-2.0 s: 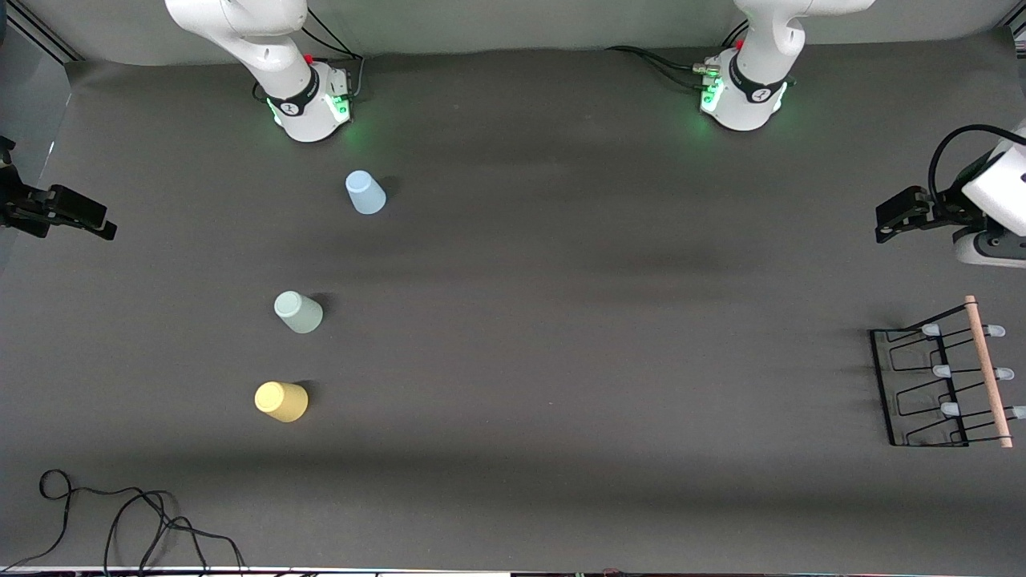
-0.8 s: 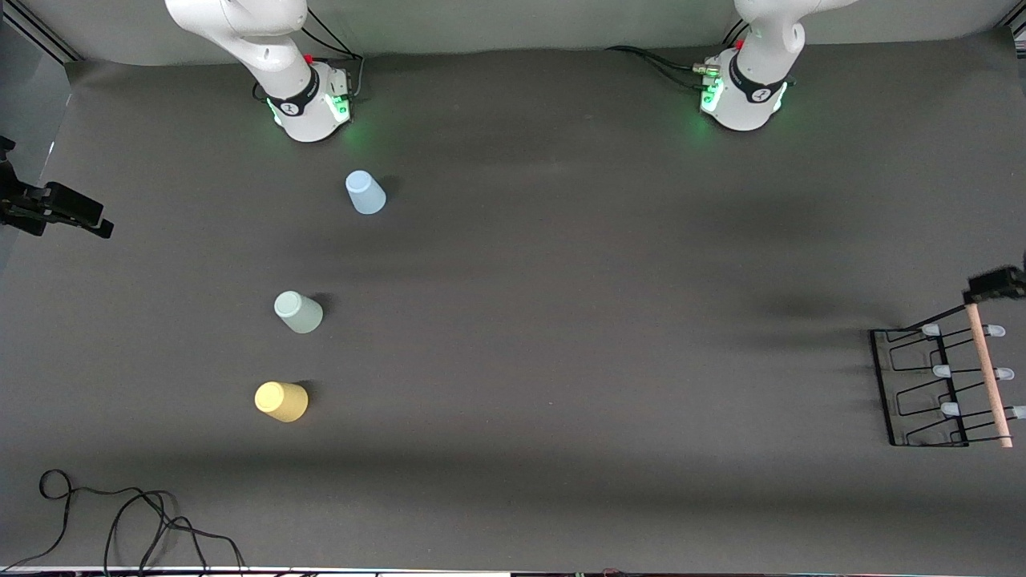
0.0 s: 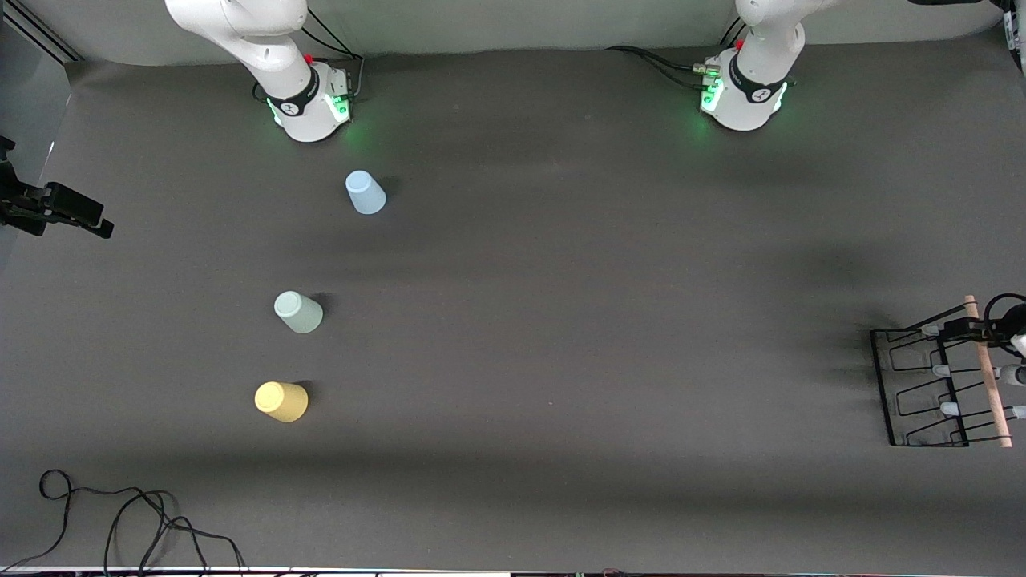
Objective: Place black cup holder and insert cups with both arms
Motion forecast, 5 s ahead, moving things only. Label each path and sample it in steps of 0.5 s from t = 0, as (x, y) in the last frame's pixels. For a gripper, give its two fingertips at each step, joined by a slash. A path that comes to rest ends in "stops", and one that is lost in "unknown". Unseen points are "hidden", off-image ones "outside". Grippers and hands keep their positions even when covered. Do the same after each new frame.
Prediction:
black wire cup holder with wooden handle: (944, 380) (939, 378) (884, 373) (786, 360) (639, 338) (532, 316) (465, 294) (444, 284) stops
robot's left gripper: (945, 336)/(989, 341) (961, 343)/(967, 344) (942, 345)/(948, 346) (811, 349)/(817, 349) (629, 325)/(635, 324) (494, 265)/(499, 264) (436, 257)/(441, 257) (429, 260)/(450, 260) (471, 282)/(518, 274) (636, 353)/(693, 340) (789, 314)/(854, 307)
robot's right gripper: (46, 230)/(108, 232) (46, 230)/(108, 232) (46, 230)/(108, 232) (46, 230)/(109, 232) (46, 230)/(109, 233) (47, 230)/(109, 233) (49, 231)/(111, 233) (56, 232)/(119, 232) (101, 241)/(162, 238) (154, 253)/(209, 253) (241, 290)/(285, 288)

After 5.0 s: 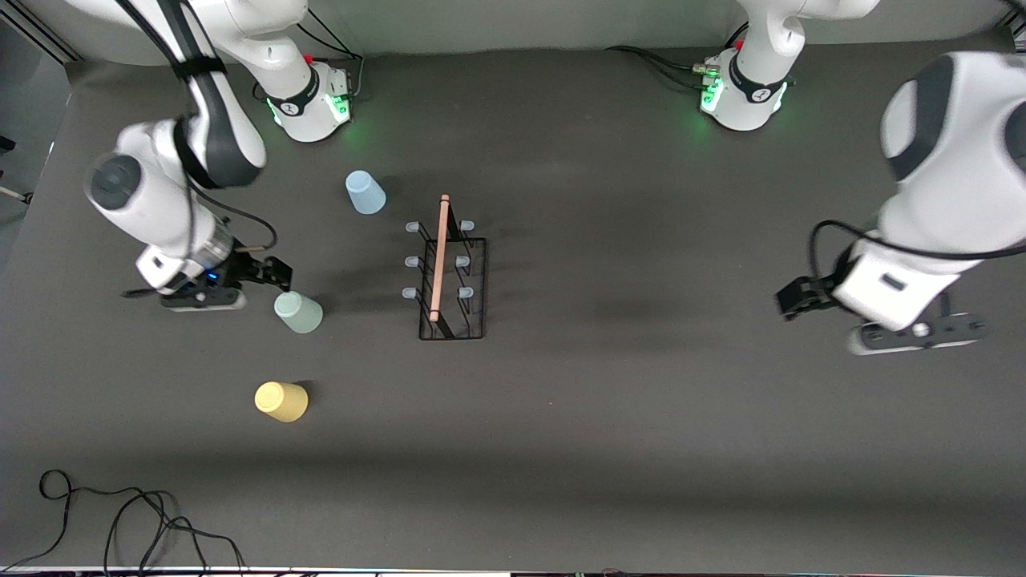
pale green cup: (298, 313) (298, 313) (290, 313) (273, 288) (336, 215) (371, 211) (400, 226) (417, 236) stops
robot's left gripper: (788, 315)/(853, 307) (872, 272)/(942, 272) (877, 239)/(946, 242) (894, 221)/(963, 226) (899, 222)/(967, 226) (903, 238)/(976, 244) (904, 243)/(977, 249) (906, 244)/(978, 249) (906, 245)/(978, 250) (905, 246)/(977, 251) (896, 247)/(967, 251)
robot's right gripper: (240, 290)/(285, 288) (269, 305)/(310, 303) (279, 313)/(308, 311) (235, 280)/(269, 281) (309, 196)/(341, 211) (383, 187)/(408, 206) (403, 208)/(426, 228) (407, 219)/(433, 243) (387, 197)/(422, 228) (251, 273)/(299, 291) (198, 377)/(247, 383)

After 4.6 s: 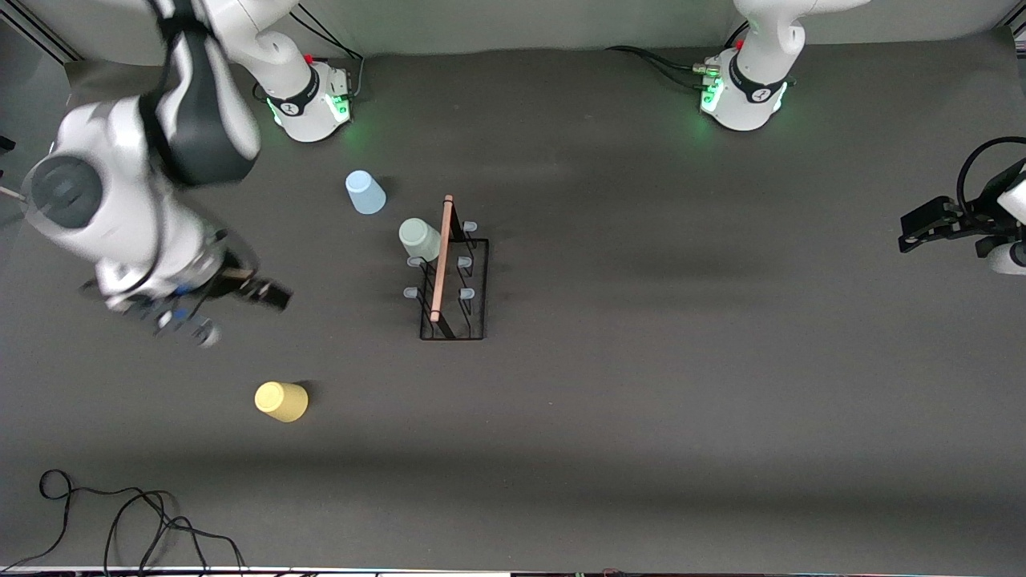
yellow cup: (282, 401) (282, 401) (282, 401) (281, 401) (260, 391) (233, 343) (292, 292) (373, 285) (397, 291) (420, 298) (417, 298)
robot's right gripper: (230, 291)/(280, 306) (205, 386)/(254, 392) (238, 402)/(282, 407) (253, 397)/(293, 402) (258, 397)/(288, 399) (189, 334)/(226, 339) (276, 276)/(309, 296) (365, 277)/(394, 299) (393, 286)/(418, 306) (387, 291)/(420, 318) (363, 254)/(403, 286)

